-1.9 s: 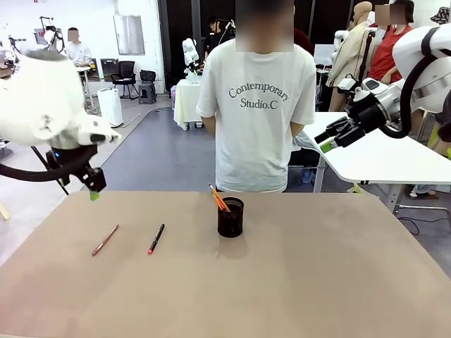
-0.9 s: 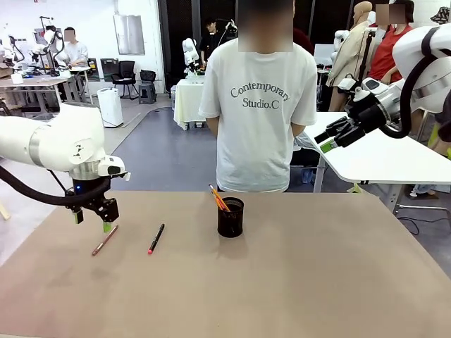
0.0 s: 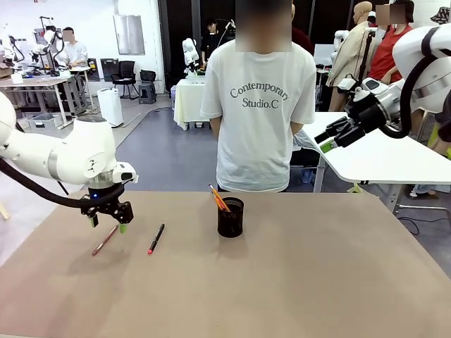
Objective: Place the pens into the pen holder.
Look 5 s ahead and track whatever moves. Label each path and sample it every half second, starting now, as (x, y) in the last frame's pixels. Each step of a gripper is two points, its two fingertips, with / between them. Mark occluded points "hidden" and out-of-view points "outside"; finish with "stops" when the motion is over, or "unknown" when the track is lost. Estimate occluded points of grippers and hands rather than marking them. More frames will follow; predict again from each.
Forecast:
reddish-brown pen: (105, 240) (105, 240) (105, 240) (105, 240) (109, 241) (108, 239) (122, 205) (133, 176) (135, 168) (143, 159) (176, 148)
robot's left gripper: (121, 232)/(95, 225) (125, 234)/(99, 230) (127, 234)/(102, 231) (122, 234)/(106, 232) (116, 233)/(112, 232) (115, 231)/(112, 231) (131, 202)/(129, 202) (141, 162)/(140, 163) (139, 151)/(139, 152) (146, 144)/(146, 145) (178, 136)/(178, 135)

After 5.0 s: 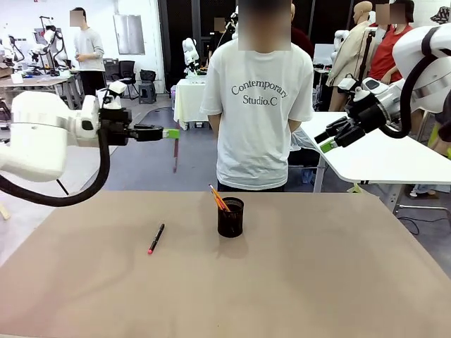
reddish-brown pen: (176, 148) (198, 134) (199, 134) (210, 144) (236, 178) (235, 177) (236, 181) (236, 195) (234, 212) (231, 213) (228, 215)
robot's left gripper: (178, 136)/(178, 135) (200, 123)/(199, 122) (202, 123)/(201, 122) (215, 134)/(215, 133) (239, 170)/(239, 167) (237, 169)/(237, 167) (238, 169)/(237, 167) (240, 183)/(239, 181) (241, 185)/(239, 178) (239, 188)/(236, 172) (238, 188)/(234, 170)

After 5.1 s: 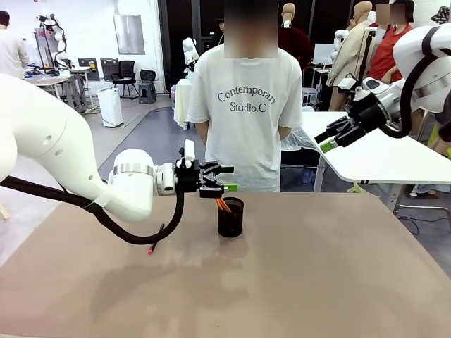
robot's left gripper: (238, 188)/(234, 170) (235, 187)/(232, 169) (210, 178)/(207, 162) (181, 191)/(182, 177) (163, 202)/(159, 190) (164, 204)/(161, 191) (157, 216)/(139, 205) (168, 219)/(140, 216) (173, 222)/(145, 223) (175, 226)/(147, 227) (174, 226)/(148, 226)

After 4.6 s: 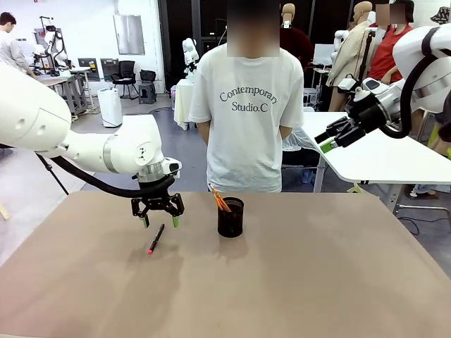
black pen with red end: (156, 239) (156, 239) (156, 239) (156, 239) (156, 238) (158, 232) (166, 214) (180, 179) (181, 167) (185, 161) (195, 151)
robot's left gripper: (176, 226)/(149, 226) (173, 225)/(147, 225) (172, 228)/(146, 227) (169, 230)/(150, 229) (163, 230)/(157, 229) (164, 231)/(161, 231) (173, 205)/(170, 206) (189, 164)/(188, 165) (185, 149)/(184, 149) (188, 152)/(187, 152) (195, 132)/(194, 131)

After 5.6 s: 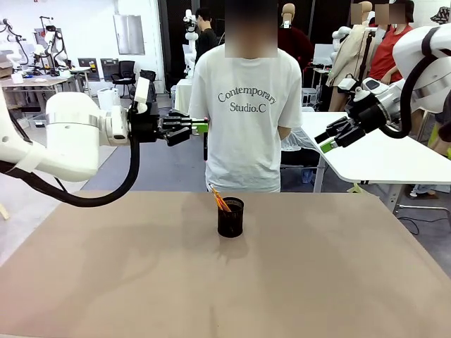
black pen with red end: (206, 139) (210, 145) (222, 165) (232, 177) (234, 182) (227, 217) stops
robot's left gripper: (207, 127)/(207, 125) (208, 128)/(208, 126) (228, 157)/(228, 154) (235, 166)/(235, 164) (237, 173)/(237, 171) (237, 175)/(237, 165) (232, 178)/(233, 159) (232, 179)/(233, 159) (232, 179)/(233, 160) (214, 178)/(221, 161) (184, 155)/(192, 139)

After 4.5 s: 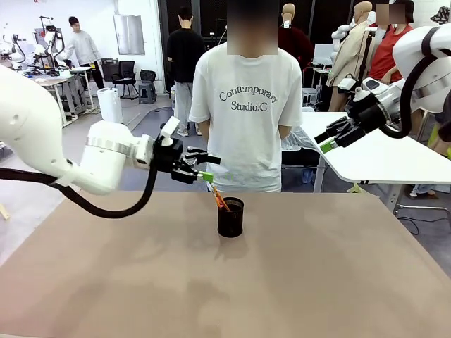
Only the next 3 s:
robot's left gripper: (214, 178)/(221, 161) (184, 155)/(192, 139) (149, 147)/(156, 134) (137, 144)/(144, 134) stops

